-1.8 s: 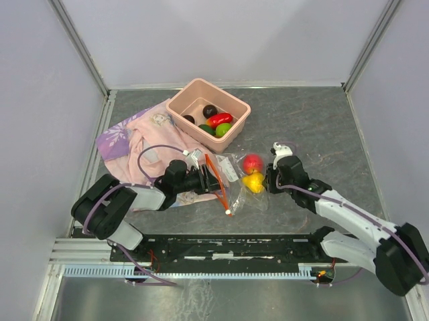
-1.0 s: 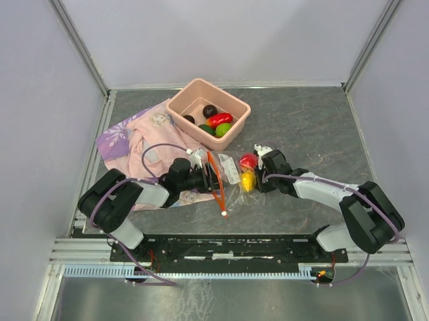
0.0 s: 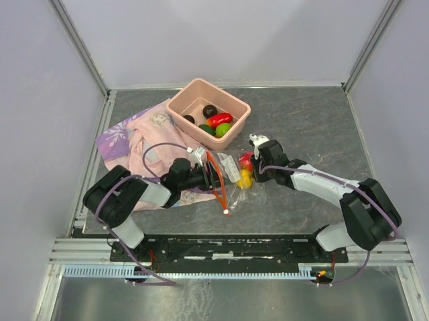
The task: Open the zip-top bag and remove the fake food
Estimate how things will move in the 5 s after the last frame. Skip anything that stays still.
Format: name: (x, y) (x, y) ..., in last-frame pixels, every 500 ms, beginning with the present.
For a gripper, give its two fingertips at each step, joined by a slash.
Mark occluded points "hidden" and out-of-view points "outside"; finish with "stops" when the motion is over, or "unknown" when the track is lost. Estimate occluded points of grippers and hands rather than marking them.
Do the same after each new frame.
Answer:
clear zip-top bag with orange seal: (237, 179) (232, 177) (233, 175) (235, 175) (235, 178) (235, 181) (236, 182) (236, 183) (233, 183) (229, 183) (228, 183)
yellow pear: (245, 179) (236, 177) (235, 176) (237, 177) (234, 182) (231, 186) (228, 189) (229, 189) (221, 187) (214, 185) (212, 185)
red apple: (248, 161) (243, 161) (245, 161) (246, 161) (245, 162) (242, 166) (241, 167) (241, 167) (237, 167) (234, 167) (233, 167)
robot's left gripper: (225, 184)/(230, 182) (223, 180)/(230, 179) (218, 174)/(227, 173) (222, 175)/(230, 172) (224, 179)/(233, 177) (220, 181)/(234, 182) (220, 185)/(235, 187) (222, 185)/(233, 187) (213, 183)/(224, 184) (207, 184)/(216, 183) (204, 186)/(213, 183)
robot's right gripper: (254, 175)/(256, 175) (243, 178)/(246, 176) (244, 168)/(247, 167) (242, 165)/(244, 164) (241, 170)/(242, 170) (235, 176)/(235, 176) (232, 178)/(232, 178) (233, 178)/(233, 178) (238, 182)/(238, 182) stops

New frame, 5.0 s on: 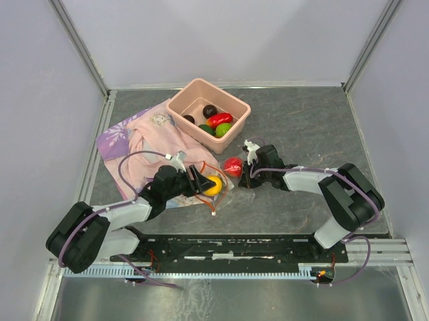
clear zip-top bag with orange seal: (228, 183) (225, 181) (225, 180) (224, 179) (223, 177) (222, 176) (222, 176) (221, 175) (220, 176) stops
yellow pear: (212, 185) (207, 185) (207, 184) (208, 180) (207, 174) (208, 175) (210, 179) (212, 183) (213, 186) stops
robot's left gripper: (205, 186)/(214, 183) (198, 184)/(210, 183) (197, 183)/(209, 183) (199, 181)/(208, 181) (197, 172)/(205, 170) (198, 170)/(204, 168) (198, 169)/(203, 166) (198, 177)/(204, 174) (199, 181)/(201, 180) (199, 186)/(209, 182) (206, 190)/(217, 188)
robot's right gripper: (240, 184)/(240, 184) (240, 184)/(240, 184) (240, 184)/(240, 184) (240, 184)/(240, 184) (240, 184)/(240, 184) (240, 184)/(240, 184) (238, 184)/(243, 183) (233, 179)/(241, 173) (226, 182)/(231, 179) (224, 184)/(228, 181) (222, 184)/(223, 184)

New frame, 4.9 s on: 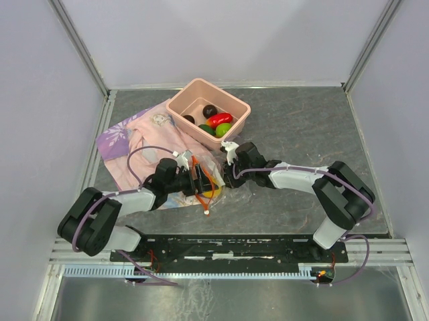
clear zip-top bag with orange seal: (219, 179) (220, 178) (220, 177) (220, 175) (222, 174) (222, 175) (222, 176) (222, 176) (222, 177) (227, 179) (233, 180)
yellow pear: (211, 189) (208, 184) (204, 178) (202, 173) (204, 171) (204, 176) (206, 178) (205, 181) (204, 181) (207, 182) (213, 185)
red apple: (235, 165) (233, 164) (232, 163) (232, 164) (234, 164) (236, 164) (237, 166) (236, 167) (236, 167) (242, 166) (244, 165)
robot's left gripper: (206, 190)/(217, 187) (204, 188)/(214, 186) (198, 181)/(208, 179) (199, 177)/(206, 174) (202, 174)/(206, 169) (203, 180)/(208, 174) (204, 182)/(209, 177) (205, 184)/(209, 180) (206, 183)/(209, 179) (202, 181)/(207, 176) (197, 180)/(202, 174)
robot's right gripper: (222, 184)/(223, 184) (228, 185)/(229, 185) (238, 183)/(239, 182) (238, 183)/(239, 183) (239, 186)/(244, 184) (222, 181)/(230, 162) (206, 194)/(207, 170) (206, 192)/(207, 169) (204, 188)/(205, 169) (206, 188)/(209, 170) (211, 195)/(212, 176)

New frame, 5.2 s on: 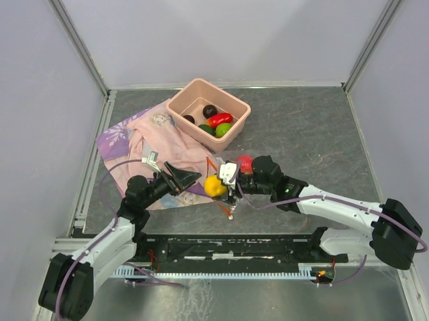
clear zip-top bag with orange seal: (235, 181) (240, 180) (236, 179) (226, 178) (220, 175) (221, 179) stops
yellow pear: (215, 187) (218, 169) (211, 148) (204, 135) (198, 131) (199, 129) (206, 121) (209, 106) (193, 113) stops
red apple: (245, 165) (249, 164) (242, 166) (237, 165) (228, 163) stops
robot's left gripper: (194, 179)/(200, 174) (191, 180)/(197, 175) (192, 181)/(197, 176) (192, 182)/(197, 176) (193, 183)/(196, 180) (194, 180)/(195, 180) (193, 182)/(195, 181) (186, 183)/(191, 180) (196, 188)/(197, 188) (199, 191)/(201, 189) (200, 185)/(204, 182)
robot's right gripper: (213, 196)/(214, 176) (213, 181)/(218, 163) (205, 157)/(211, 145) (199, 139)/(205, 137) (194, 131)/(197, 134) (194, 131)/(196, 135) (201, 121)/(208, 123) (207, 100)/(223, 101) (228, 127)/(246, 121) (235, 153)/(246, 152) (232, 152)/(238, 153)

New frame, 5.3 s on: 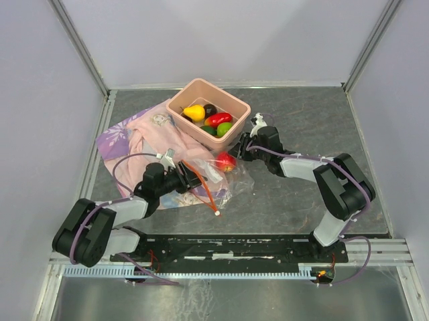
clear zip-top bag with orange seal: (219, 179) (216, 179) (216, 178) (217, 177) (218, 178) (218, 179) (219, 183) (215, 185) (212, 187) stops
red apple: (225, 162) (222, 163) (222, 164) (224, 164) (222, 169) (221, 176) (222, 179) (220, 180) (217, 181) (215, 184) (214, 184)
robot's left gripper: (201, 182)/(207, 179) (205, 181)/(212, 177) (206, 177)/(214, 172) (207, 176)/(215, 172) (209, 171)/(216, 167) (210, 173)/(218, 169) (208, 176)/(216, 172) (208, 180)/(216, 177) (206, 183)/(216, 179) stops
robot's right gripper: (229, 152)/(233, 153) (231, 157)/(232, 157) (233, 166)/(233, 166) (233, 154)/(236, 154) (227, 158)/(229, 158) (222, 163)/(224, 162) (229, 160)/(236, 157) (232, 180)/(234, 179) (225, 182)/(228, 181) (222, 181)/(224, 181) (227, 181)/(229, 181)

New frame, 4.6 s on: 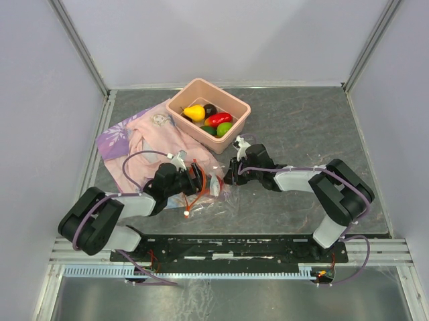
red apple: (214, 185) (213, 184) (215, 184) (215, 184) (216, 186) (218, 184) (218, 183) (214, 185) (210, 189) (208, 191) (202, 191)
robot's left gripper: (206, 187)/(217, 183) (204, 186)/(215, 182) (203, 188)/(210, 186) (203, 188)/(213, 186) (206, 190)/(216, 187) (206, 188)/(215, 185) (206, 184)/(217, 181) (208, 183)/(219, 179) (208, 182)/(219, 178) (206, 182)/(216, 179) (198, 183)/(209, 180)
robot's right gripper: (222, 181)/(224, 181) (229, 182)/(232, 182) (231, 183)/(234, 182) (222, 174)/(225, 173) (216, 174)/(216, 174) (223, 171)/(226, 170) (227, 181)/(228, 181) (222, 181)/(223, 181) (214, 180)/(215, 180) (216, 178)/(218, 178) (225, 178)/(228, 177)

